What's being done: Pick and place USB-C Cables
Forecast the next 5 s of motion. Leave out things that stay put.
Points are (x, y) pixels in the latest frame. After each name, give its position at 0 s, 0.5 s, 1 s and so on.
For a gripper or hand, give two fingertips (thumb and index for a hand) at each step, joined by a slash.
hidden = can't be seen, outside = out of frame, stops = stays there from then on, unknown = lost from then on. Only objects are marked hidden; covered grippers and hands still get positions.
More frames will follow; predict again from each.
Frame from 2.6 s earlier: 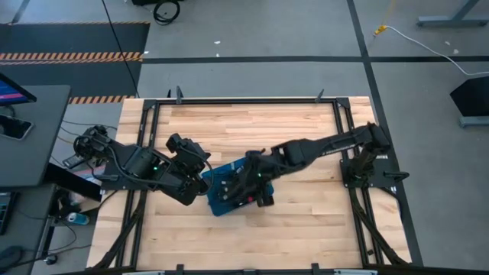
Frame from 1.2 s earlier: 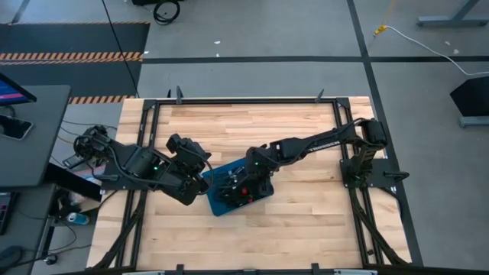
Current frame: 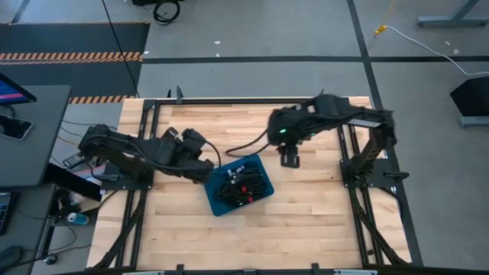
blue plastic bin: (238, 185) (238, 185) (238, 185) (238, 185) (238, 185) (240, 181) (248, 168) (248, 172) stops
coiled black cables with red ties: (241, 186) (241, 186) (241, 186) (241, 186) (241, 186) (244, 182) (253, 170) (251, 175) stops
robot's left gripper: (197, 145)/(198, 145) (207, 155)/(207, 155) (207, 162)/(208, 162) (214, 164)/(218, 168) (209, 163)/(214, 171) (215, 167)/(216, 171) (229, 154)/(229, 155) (232, 155)/(232, 155) (233, 156)/(233, 157) (243, 134)/(244, 137) (211, 121)/(211, 122)
robot's right gripper: (277, 150)/(277, 140) (316, 108)/(320, 99) (348, 94)/(351, 86) (348, 94)/(352, 85) (348, 94)/(352, 85) (348, 94)/(352, 85) (348, 94)/(352, 85) (348, 94)/(352, 85) (348, 94)/(352, 85) (348, 96)/(351, 87) (328, 119)/(328, 119)

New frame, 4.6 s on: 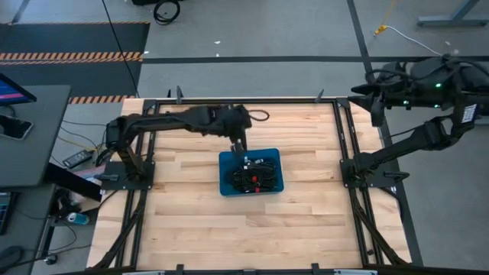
robot's left gripper: (243, 129)/(244, 132) (210, 125)/(210, 126) (183, 157)/(183, 157) (192, 172)/(192, 172) (201, 168)/(201, 168) (214, 161)/(214, 161) (212, 165)/(212, 165) (222, 164)/(222, 164) (222, 166)/(222, 166) (221, 166)/(221, 166) (208, 160)/(208, 160)
robot's right gripper: (346, 99)/(349, 91) (325, 126)/(325, 126) (309, 160)/(310, 160) (295, 168)/(295, 168) (286, 171)/(286, 171) (282, 173)/(282, 173) (283, 168)/(283, 168) (282, 169)/(282, 169) (281, 169)/(281, 169) (281, 168)/(281, 168) (286, 156)/(286, 156)

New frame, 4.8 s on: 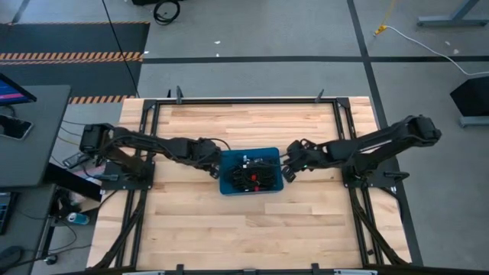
robot's left gripper: (211, 163)/(211, 163) (208, 151)/(208, 151) (219, 133)/(219, 133) (218, 134)/(218, 134) (217, 136)/(217, 136) (210, 144)/(210, 144) (196, 135)/(196, 135) (177, 137)/(177, 137) (176, 146)/(176, 146) (193, 167)/(193, 167) (192, 151)/(192, 152)
robot's right gripper: (283, 162)/(283, 162) (283, 148)/(283, 148) (270, 142)/(270, 142) (263, 146)/(263, 146) (261, 150)/(261, 150) (266, 121)/(266, 121) (308, 103)/(308, 103) (337, 108)/(337, 108) (365, 131)/(365, 131) (365, 134)/(365, 134) (362, 118)/(361, 117)

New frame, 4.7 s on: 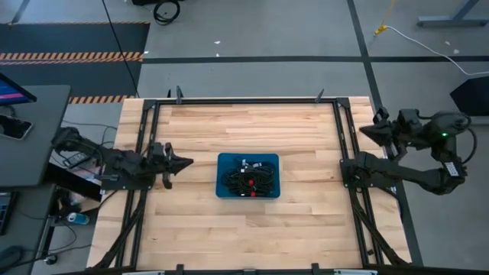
robot's left gripper: (193, 162)/(193, 162) (193, 151)/(193, 153) (192, 142)/(192, 143) (193, 140)/(194, 142) (193, 140)/(193, 141) (193, 140)/(193, 141) (193, 140)/(194, 142) stops
robot's right gripper: (359, 129)/(359, 129) (362, 121)/(361, 119) (356, 146)/(356, 144) (335, 152)/(335, 150) (333, 131)/(333, 130) (380, 103)/(380, 101) (365, 98)/(365, 98) (311, 107)/(311, 107) (315, 133)/(315, 133) (314, 138)/(314, 138) (305, 147)/(305, 147)

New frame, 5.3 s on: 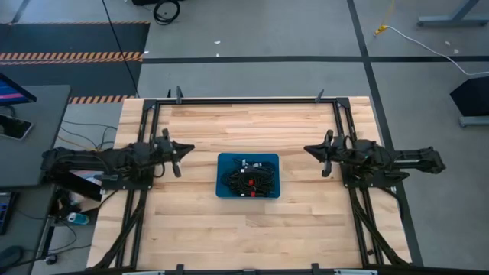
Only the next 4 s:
human hand: outside outside outside outside outside outside (6, 272)/(16, 268) (4, 263)/(15, 264) (2, 254)/(14, 260)
robot's left gripper: (194, 146)/(195, 147) (197, 160)/(197, 161) (197, 164)/(197, 166) stops

